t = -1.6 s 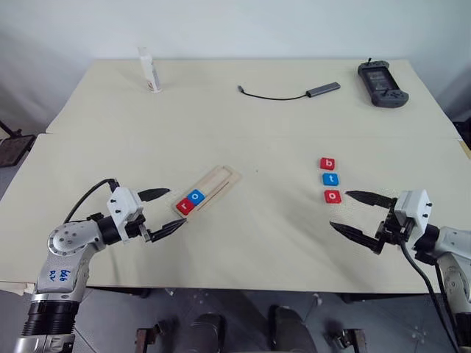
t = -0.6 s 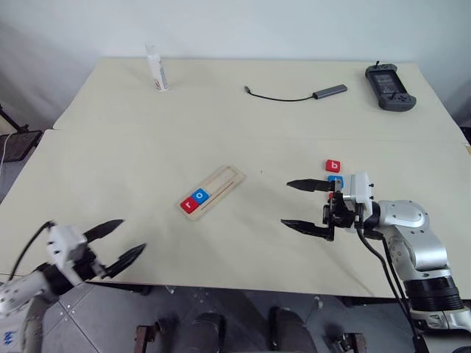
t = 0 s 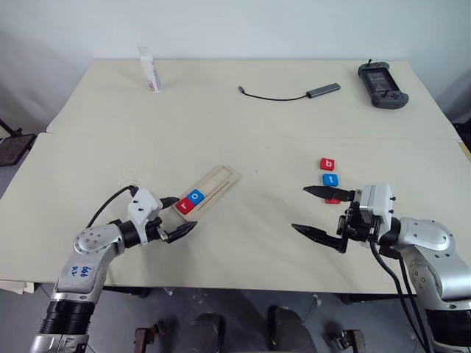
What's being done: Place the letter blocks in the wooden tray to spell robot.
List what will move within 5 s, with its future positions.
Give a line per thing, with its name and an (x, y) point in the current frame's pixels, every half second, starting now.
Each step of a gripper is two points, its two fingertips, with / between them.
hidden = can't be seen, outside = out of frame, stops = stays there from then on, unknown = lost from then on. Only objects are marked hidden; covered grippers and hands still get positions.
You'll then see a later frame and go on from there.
wooden tray: (207, 193) (221, 197) (235, 201) (267, 212) (286, 219) (284, 218) (284, 218) (285, 219) (282, 218) stops
red letter r block: (185, 206) (196, 208) (208, 209) (237, 212) (255, 215) (253, 214) (254, 215) (254, 215) (251, 215) stops
blue letter o block: (196, 197) (209, 200) (222, 203) (252, 210) (270, 215) (269, 214) (269, 215) (269, 215) (267, 215) stops
left gripper: (180, 199)/(198, 221) (193, 199)/(207, 223) (206, 199)/(216, 225) (236, 200)/(239, 230) (246, 202)/(247, 233) (212, 193)/(219, 225) (197, 192)/(208, 223) (199, 194)/(212, 224) (205, 193)/(218, 224) (210, 193)/(222, 225) (221, 192)/(231, 225)
right gripper: (302, 188)/(291, 224) (312, 190)/(299, 225) (321, 192)/(307, 226) (360, 214)/(338, 245) (390, 227)/(362, 254) (384, 190)/(355, 210) (364, 163)/(337, 177) (349, 166)/(325, 175) (336, 161)/(317, 167) (328, 155)/(315, 158) (339, 157)/(328, 159)

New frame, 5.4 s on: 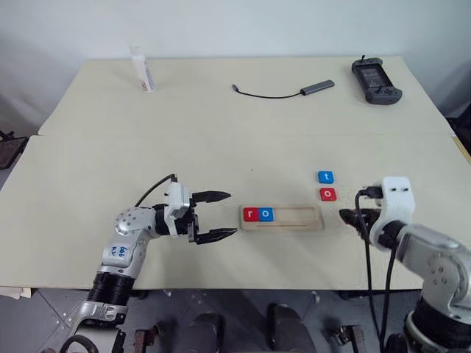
red letter b block: hidden (342, 221) (342, 221) (339, 215) (286, 211) stops
left gripper: (231, 195)/(238, 229) (232, 198)/(236, 234) (228, 202)/(233, 239) (221, 201)/(227, 238) (219, 206)/(227, 243) (219, 208)/(228, 245) (220, 205)/(229, 243) (220, 205)/(229, 243) (219, 204)/(228, 240) (222, 199)/(229, 234) (220, 198)/(228, 232)
right gripper: (351, 210)/(339, 212) (363, 195)/(340, 214) (349, 203)/(338, 228) (337, 207)/(333, 222) (283, 202)/(283, 219) (279, 199)/(279, 227) (300, 207)/(297, 221) (287, 218)/(287, 223) (315, 217)/(309, 226) (394, 208)/(365, 230) (380, 184)/(352, 203)

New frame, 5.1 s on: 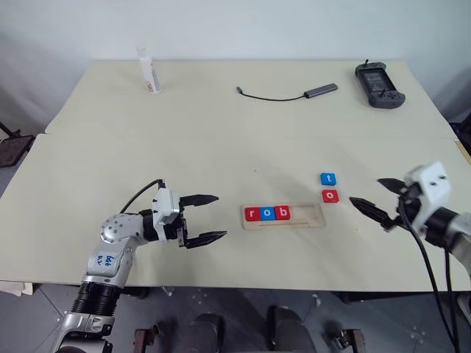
red letter o block: (330, 196) (332, 196) (332, 196) (340, 198) (347, 209) (351, 222) (350, 221) (348, 221) (348, 223) (348, 223) (343, 219)
left gripper: (219, 198)/(227, 232) (219, 201)/(229, 235) (219, 201)/(229, 235) (220, 200)/(229, 235) (225, 202)/(234, 236) (229, 202)/(236, 237) (227, 200)/(234, 236) (226, 200)/(233, 237) stops
right gripper: (377, 179)/(349, 197) (355, 176)/(330, 190) (341, 184)/(313, 197) (346, 190)/(327, 198) (353, 205)/(339, 209) (358, 210)/(342, 229) (353, 207)/(347, 237) (337, 203)/(338, 229) (318, 198)/(319, 215) (316, 202)/(317, 217) (327, 205)/(328, 220)

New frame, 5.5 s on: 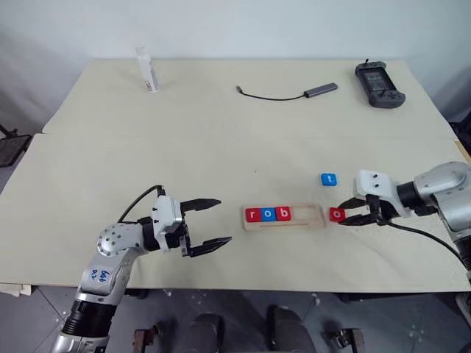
red letter o block: (337, 215) (320, 211) (308, 213) (301, 213) (300, 214) (299, 214) (299, 214) (297, 213) (294, 212) stops
blue letter t block: (328, 179) hidden hidden (332, 180) (333, 181) (334, 182) (334, 182) (332, 180) (328, 179) (333, 185) (342, 197)
left gripper: (222, 201)/(232, 238) (222, 201)/(232, 236) (222, 200)/(233, 235) (222, 199)/(234, 235) (223, 199)/(234, 235) (225, 199)/(236, 234) (227, 199)/(237, 233) (228, 197)/(237, 232) (229, 195)/(238, 230) (231, 196)/(241, 231) (236, 198)/(245, 233)
right gripper: (338, 207)/(338, 223) (324, 202)/(325, 220) (316, 202)/(318, 223) (316, 209)/(317, 223) (315, 212)/(315, 219) (333, 214)/(332, 218) (344, 204)/(340, 211) (358, 198)/(346, 212) (376, 187)/(351, 205) (365, 187)/(341, 200) (361, 198)/(342, 206)

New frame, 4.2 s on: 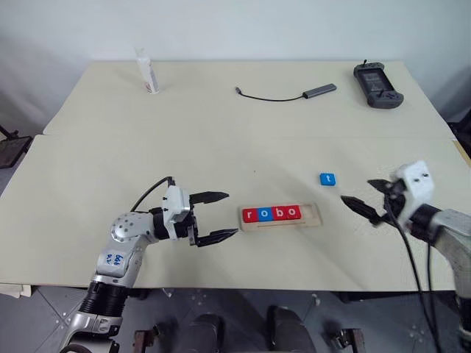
blue letter t block: (327, 179) (337, 190) (346, 201) (349, 210) (347, 214) (343, 214) (326, 210) (309, 209) stops
left gripper: (229, 195)/(238, 229) (233, 197)/(242, 231) (237, 198)/(246, 233) (239, 199)/(248, 234) (232, 198)/(242, 232) (227, 195)/(238, 229) (226, 193)/(237, 228) (225, 195)/(237, 229) (224, 196)/(237, 230) (222, 197)/(235, 231) (218, 195)/(232, 229)
right gripper: (367, 181)/(340, 196) (364, 192)/(341, 202) (360, 202)/(343, 209) (356, 209)/(342, 215) (355, 202)/(345, 222) (349, 202)/(344, 223) (328, 203)/(328, 218) (310, 200)/(312, 220) (312, 193)/(313, 223) (325, 183)/(319, 210) (315, 184)/(312, 191)

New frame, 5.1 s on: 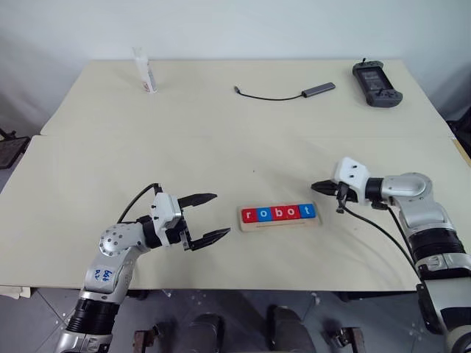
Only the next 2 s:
left gripper: (217, 195)/(231, 228) (218, 196)/(231, 229) (208, 192)/(221, 225) (193, 187)/(205, 219) (183, 184)/(196, 215)
right gripper: (311, 185)/(311, 188) (308, 196)/(308, 199) (322, 199)/(319, 210) (348, 198)/(339, 223) (364, 197)/(351, 230)

